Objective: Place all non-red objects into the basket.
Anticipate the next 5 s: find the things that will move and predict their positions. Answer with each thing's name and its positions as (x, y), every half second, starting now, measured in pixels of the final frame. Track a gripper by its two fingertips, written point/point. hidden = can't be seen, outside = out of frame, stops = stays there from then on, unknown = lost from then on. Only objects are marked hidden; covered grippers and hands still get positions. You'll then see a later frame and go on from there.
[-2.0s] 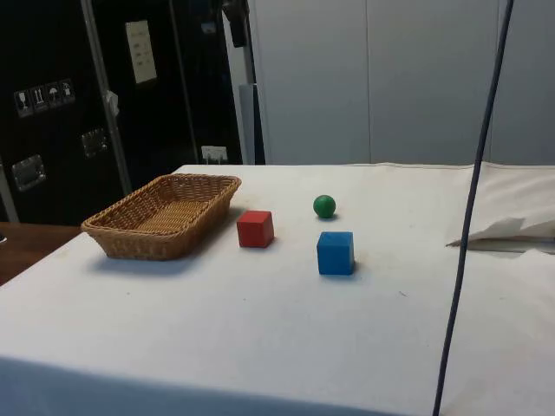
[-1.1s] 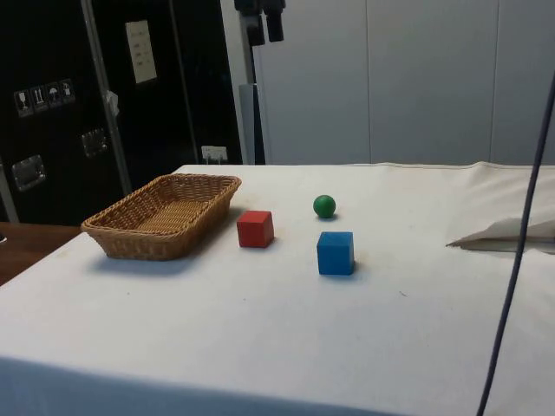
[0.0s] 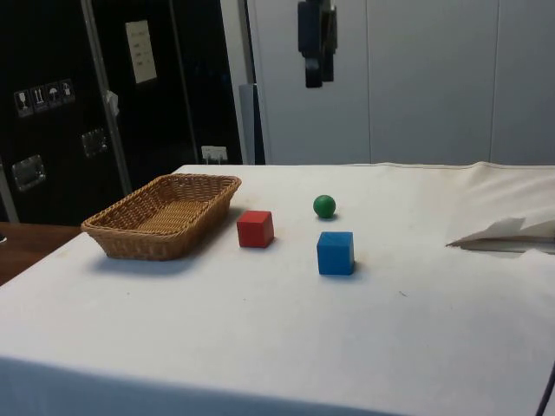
blue cube: (336, 253) (336, 253) (336, 253) (336, 253) (336, 253) (336, 253) (336, 253) (335, 253) (334, 251) (332, 250) (324, 233)
robot gripper: (314, 85)/(327, 79) (332, 120)/(342, 110) (333, 154)/(345, 140) (332, 183)/(344, 166) (331, 212)/(343, 191) (331, 228)/(342, 204) (329, 236)/(341, 212) (328, 248)/(340, 223) (327, 251)/(337, 228) (326, 255)/(335, 233) (318, 242)/(328, 222)

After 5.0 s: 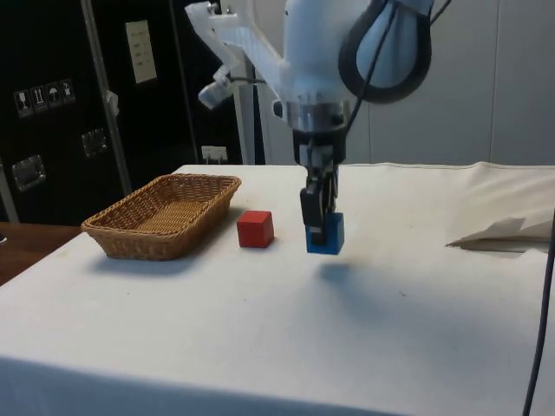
blue cube: (324, 233) (304, 202) (281, 170) (258, 153) (232, 150) (209, 152) (192, 159) (180, 174) (183, 192) (185, 203) (185, 203)
robot gripper: (318, 242)/(328, 222) (297, 210)/(308, 192) (273, 179)/(285, 164) (249, 161)/(262, 148) (223, 157)/(237, 145) (200, 158)/(215, 147) (183, 166)/(198, 154) (172, 181)/(186, 168) (173, 198)/(189, 185) (174, 207)/(193, 189) (170, 196)/(193, 182)

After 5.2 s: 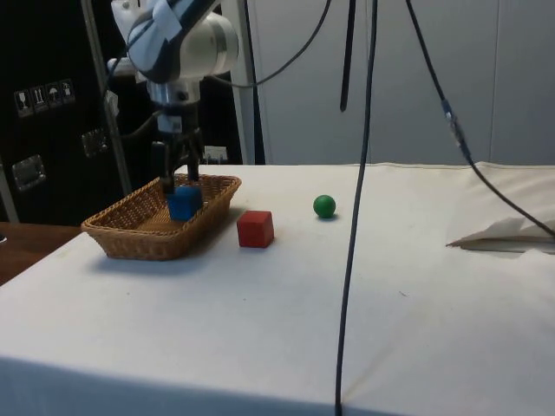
robot gripper: (168, 192)/(193, 179) (179, 169)/(205, 158) (195, 146)/(221, 138) (218, 144)/(242, 135) (242, 142)/(262, 132) (264, 140)/(281, 131) (282, 145)/(295, 134) (298, 150)/(308, 139) (304, 157)/(313, 144) (310, 165)/(319, 151) (315, 174)/(323, 161)

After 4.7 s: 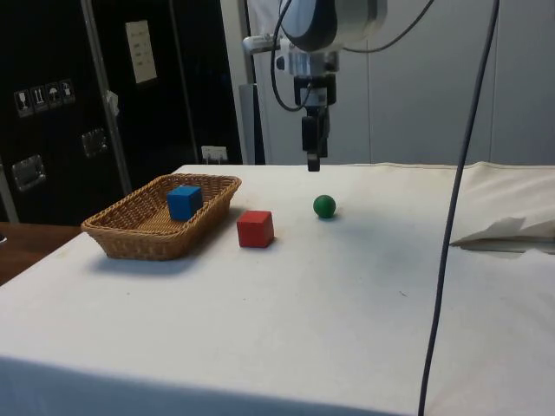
green ball: (324, 206) (324, 206) (324, 206) (324, 206) (324, 206) (324, 206) (324, 208) (320, 197) (307, 178) (284, 158) (256, 152)
robot gripper: (314, 169)/(322, 155) (316, 178)/(324, 164) (318, 187)/(327, 174) (320, 196)/(330, 183) (318, 203)/(329, 189) (317, 211)/(329, 197) (318, 217)/(327, 204) (315, 206)/(323, 194) (301, 185)/(310, 174) (278, 165)/(288, 154) (249, 159)/(259, 149)

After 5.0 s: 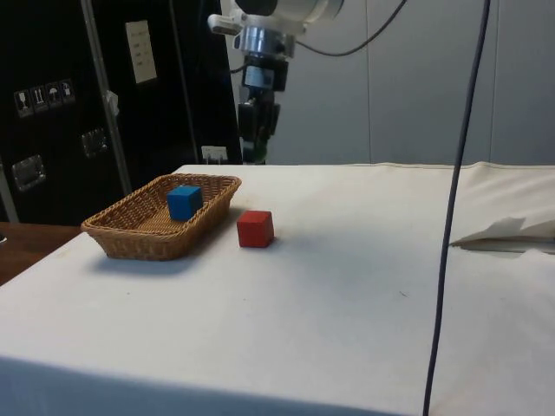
green ball: (256, 152) (224, 159) (196, 172) (180, 193) (177, 214) (175, 225) stops
robot gripper: (249, 159)/(259, 149) (216, 168)/(228, 156) (187, 181)/(201, 168) (170, 202)/(185, 189) (166, 222)/(184, 207) (161, 226)/(188, 212) (164, 208)/(191, 197) (171, 184)/(197, 176) (189, 166)/(210, 159) (203, 153)/(218, 144) (212, 147)/(224, 138)

